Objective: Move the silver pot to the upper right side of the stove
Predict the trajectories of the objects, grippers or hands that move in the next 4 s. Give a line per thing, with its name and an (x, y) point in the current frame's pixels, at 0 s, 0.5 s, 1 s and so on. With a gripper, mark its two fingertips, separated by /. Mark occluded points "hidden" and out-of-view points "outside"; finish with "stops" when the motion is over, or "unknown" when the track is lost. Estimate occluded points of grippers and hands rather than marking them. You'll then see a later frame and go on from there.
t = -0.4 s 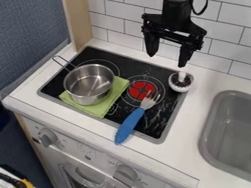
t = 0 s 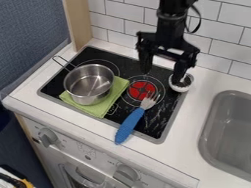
silver pot: (88, 84) (88, 84) (88, 84) (90, 77) (93, 67) (102, 58) (134, 60) (148, 61) (149, 64)
white and brown toy cupcake: (180, 82) (180, 82) (180, 82) (180, 82) (180, 82) (180, 82) (180, 82) (185, 85) (194, 89)
black robot gripper: (145, 73)/(175, 84) (125, 82)/(150, 92) (105, 90)/(125, 100) (102, 87)/(116, 94) (109, 75)/(118, 80) (121, 67)/(125, 69) (151, 72)/(154, 74) (159, 69)/(169, 74) (154, 61)/(173, 71)

